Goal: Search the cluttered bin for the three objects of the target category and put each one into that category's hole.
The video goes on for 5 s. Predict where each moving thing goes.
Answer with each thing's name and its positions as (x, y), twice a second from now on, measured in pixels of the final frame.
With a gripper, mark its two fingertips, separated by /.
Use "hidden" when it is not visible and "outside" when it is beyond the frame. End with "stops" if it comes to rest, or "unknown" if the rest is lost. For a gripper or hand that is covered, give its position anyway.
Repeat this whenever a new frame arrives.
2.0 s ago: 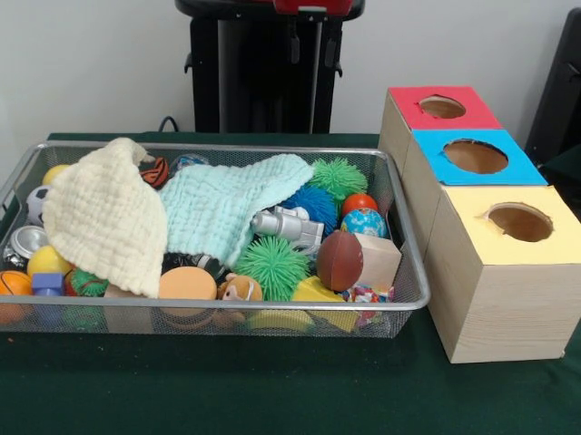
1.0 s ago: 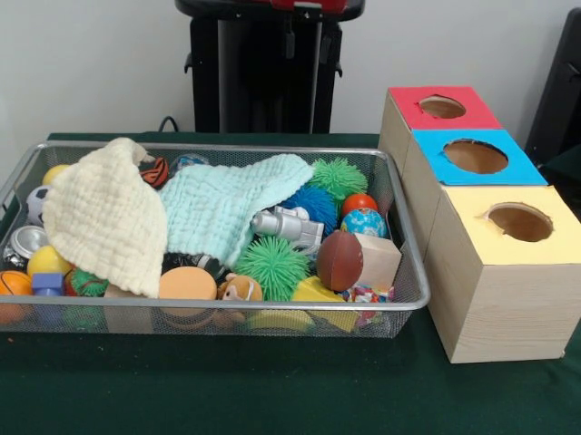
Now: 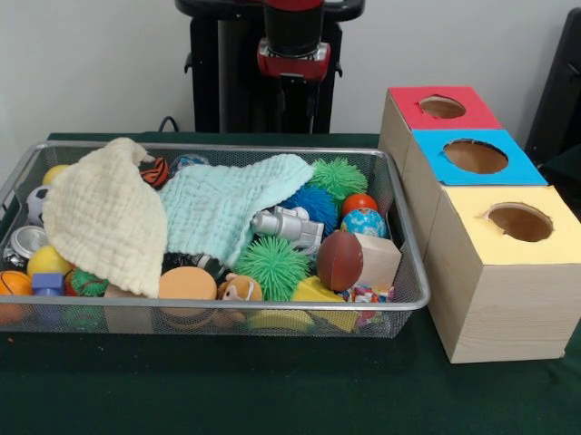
brown toy football: (340, 261) (340, 261) (340, 261) (340, 261) (340, 261) (340, 261) (340, 261) (340, 261) (340, 261) (345, 267) (355, 278)
gripper: (307, 113)/(282, 111) (317, 114)/(292, 112) (315, 122)/(289, 120) (307, 135)/(281, 131) (304, 133)/(276, 129) (289, 136)/(259, 132) (273, 146)/(242, 141) (247, 170)/(217, 164) (245, 185)/(216, 178) (278, 188)/(248, 183) (296, 196)/(265, 191)

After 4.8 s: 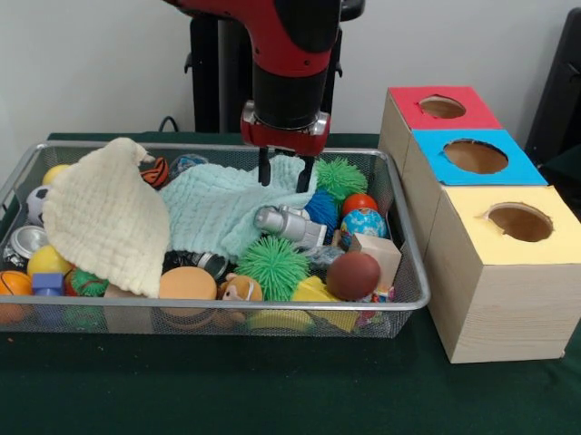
silver toy robot: (291, 227) (292, 227) (300, 227) (304, 228) stops
gripper: (295, 190)/(265, 185) (296, 202)/(266, 197) (308, 200)/(278, 194) (332, 166)/(302, 161) (348, 145)/(318, 140) (344, 144)/(316, 138) (327, 164)/(300, 157) (345, 168)/(318, 161) (366, 170)/(340, 162) (348, 184)/(322, 175) (335, 189)/(312, 180)

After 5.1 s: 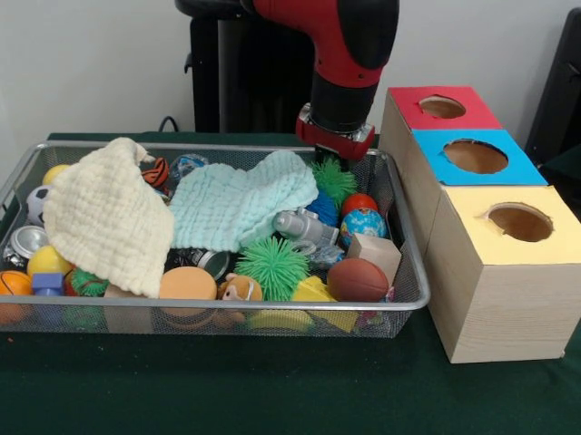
green spiky ball with eyes: (330, 183) (332, 184) (340, 181) (374, 124) (379, 109) (335, 187) (355, 193) stops
small red ball: (360, 209) (360, 209) (360, 209) (358, 206) (354, 195) (358, 199) hidden hidden hidden hidden hidden
gripper: (332, 188)/(313, 181) (325, 189)/(325, 189) (341, 176)/(341, 176) (382, 105)/(382, 105) (383, 86)/(383, 86) (409, 65)/(409, 65) (426, 54)/(426, 54) (374, 82)/(374, 82) (345, 107)/(345, 107) (354, 125)/(354, 125) (343, 154)/(343, 154)

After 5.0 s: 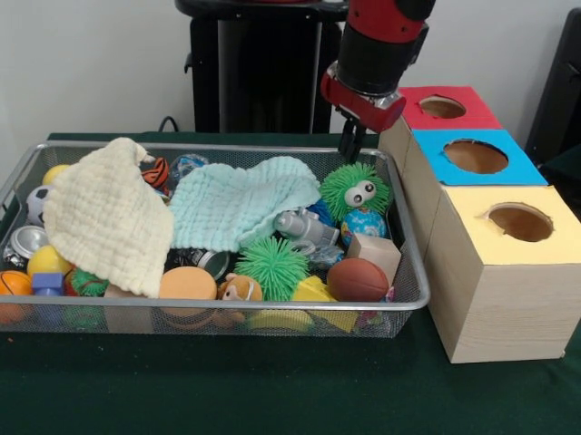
green spiky ball with eyes: (355, 192) (355, 192) (355, 192) (355, 192) (355, 192) (355, 192) (355, 192) (357, 194) (355, 194) (342, 198) (342, 200)
gripper: (343, 154)/(343, 154) (339, 176)/(339, 176) (374, 177)/(374, 177) (400, 182)/(373, 168) (395, 188)/(369, 175) (358, 204)/(333, 190) (356, 200)/(331, 185) (382, 185)/(357, 172) (365, 188)/(341, 175) (351, 199)/(328, 186) (351, 221)/(331, 211)

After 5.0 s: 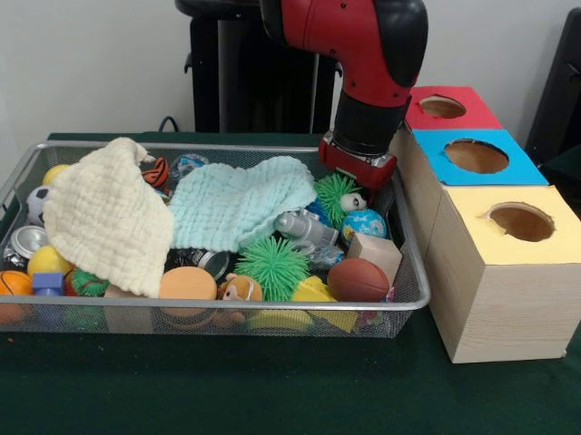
green spiky ball with eyes: (342, 200) (341, 201) (342, 200) (358, 186) (351, 192) stops
gripper: (353, 221)/(330, 209) (339, 217)/(339, 217) (341, 213)/(341, 213) (357, 180)/(357, 180) (367, 146)/(367, 146) (377, 121)/(377, 121) (380, 113)/(380, 113) (333, 131)/(333, 131) (325, 145)/(324, 144) (338, 164)/(315, 150) (345, 177)/(321, 162)

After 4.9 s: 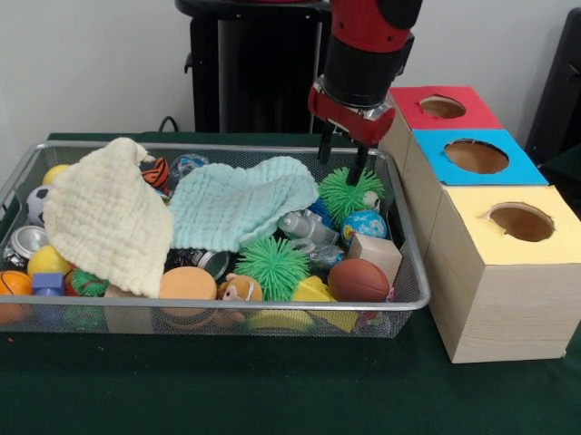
gripper: (345, 176)/(321, 162) (360, 184)/(335, 170) (388, 188)/(363, 175) (377, 203)/(351, 190) (374, 200)/(349, 188) (374, 187)/(349, 174) (363, 179)/(340, 167) (353, 197)/(330, 186) (357, 188)/(335, 174) (365, 164)/(343, 150) (368, 160)/(346, 146)

